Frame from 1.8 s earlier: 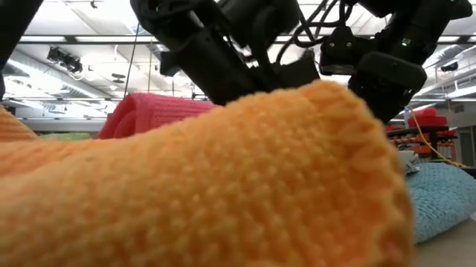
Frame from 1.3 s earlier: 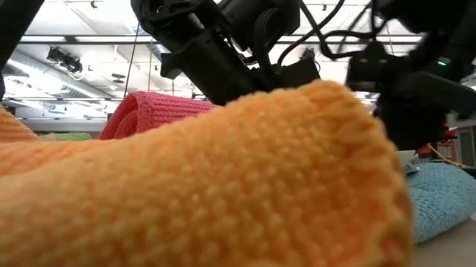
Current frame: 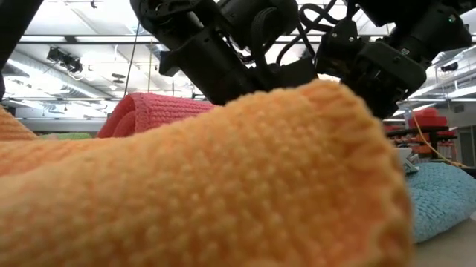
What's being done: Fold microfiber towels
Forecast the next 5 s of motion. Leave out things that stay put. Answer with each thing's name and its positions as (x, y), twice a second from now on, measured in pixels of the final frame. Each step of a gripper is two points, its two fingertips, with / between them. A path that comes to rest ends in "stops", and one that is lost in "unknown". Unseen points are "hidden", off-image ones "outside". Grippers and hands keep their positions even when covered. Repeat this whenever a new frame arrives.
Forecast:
robot's left gripper: (306, 180)/(315, 186) (275, 149)/(282, 154) (243, 178)/(245, 188) (247, 178)/(250, 186) (257, 149)/(259, 153) (279, 161)/(284, 168) (280, 169)/(286, 179) (276, 174)/(282, 183) (273, 175)/(279, 184) stops
robot's right gripper: (317, 149)/(316, 152) (318, 150)/(316, 152) (312, 144)/(310, 148) (283, 166)/(283, 167) (285, 181)/(287, 179) (286, 183)/(288, 181) (289, 173)/(291, 173) (292, 146)/(293, 148) (340, 180)/(330, 176) (330, 178)/(322, 175) (321, 188)/(315, 186)

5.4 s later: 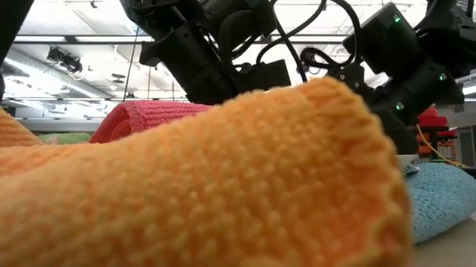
robot's left gripper: (274, 174)/(279, 183) (302, 151)/(309, 158) (327, 141)/(338, 145) (323, 149)/(334, 153) (321, 152)/(332, 157) (318, 161)/(330, 168) (298, 160)/(306, 167) (298, 143)/(303, 149) (305, 152)/(312, 157) (311, 159)/(318, 165) (314, 157)/(320, 161)
robot's right gripper: (303, 178)/(297, 175) (312, 146)/(307, 147) (335, 148)/(330, 150) (338, 149)/(333, 151) (335, 146)/(331, 149) (334, 146)/(330, 149) (336, 148)/(332, 150) stops

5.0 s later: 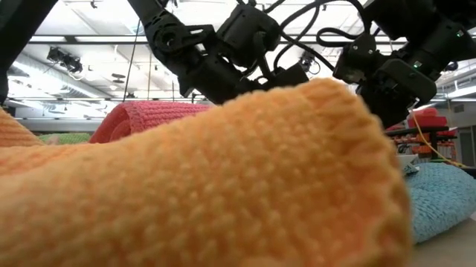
robot's left gripper: (314, 157)/(320, 161) (297, 156)/(300, 161) (313, 167)/(317, 171) (304, 153)/(307, 157) (259, 170)/(260, 175) (276, 175)/(278, 179) (277, 175)/(279, 179) (276, 177)/(277, 180) (261, 162)/(262, 164) (281, 153)/(285, 158) (285, 167)/(289, 174)
robot's right gripper: (337, 148)/(333, 151) (337, 149)/(333, 151) (337, 149)/(333, 151) (337, 149)/(333, 151) (336, 148)/(332, 151) (316, 144)/(317, 147) (296, 140)/(299, 144) (289, 168)/(293, 167) (292, 177)/(295, 175) (294, 179)/(297, 178) (297, 183)/(299, 180)

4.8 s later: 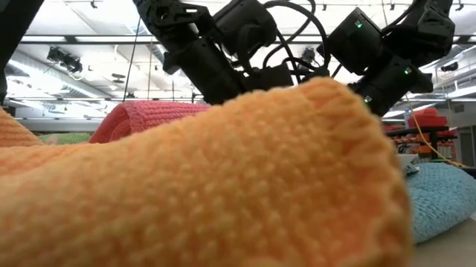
robot's right gripper: (299, 184)/(300, 181) (296, 171)/(297, 171) (300, 134)/(298, 135) (288, 174)/(290, 166) (290, 155)/(292, 151) (285, 158)/(288, 153) (289, 171)/(292, 164) (293, 180)/(295, 172) (290, 151)/(292, 147) (300, 177)/(301, 170) (326, 151)/(312, 139)

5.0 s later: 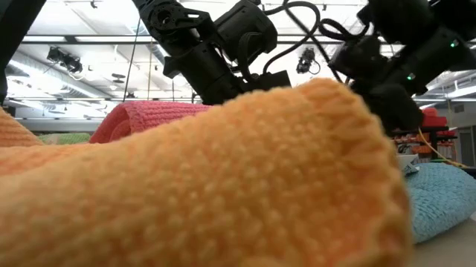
robot's left gripper: (281, 170)/(285, 177) (281, 170)/(285, 177) (281, 169)/(285, 176) (281, 169)/(285, 177) (280, 170)/(284, 177) (263, 153)/(264, 160) (255, 158)/(257, 164) (254, 172)/(255, 179) stops
robot's right gripper: (326, 151)/(312, 139) (350, 166)/(321, 128) (330, 181)/(300, 135) (309, 182)/(279, 145) (301, 180)/(282, 157) (293, 166)/(286, 156) (309, 128)/(303, 120) (312, 97)/(309, 91) (297, 115)/(296, 110) (279, 101)/(282, 102) (279, 128)/(282, 133)

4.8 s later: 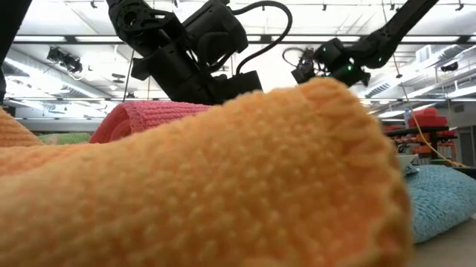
robot's left gripper: (256, 170)/(258, 177) (253, 172)/(254, 179) (252, 173)/(253, 180) (252, 174)/(252, 181) (251, 174)/(251, 182) (251, 175)/(251, 182) (250, 174)/(251, 182) (249, 175)/(250, 182) (247, 175)/(241, 180) (212, 162)/(198, 163) (254, 141)/(238, 132)
robot's right gripper: (282, 115)/(285, 119) (273, 125)/(276, 129) (279, 145)/(284, 150) (282, 140)/(294, 152) (282, 129)/(297, 139) (282, 115)/(296, 125) (284, 96)/(295, 107) (318, 95)/(320, 105) (336, 97)/(334, 112) (317, 91)/(314, 99) (334, 110)/(326, 113)

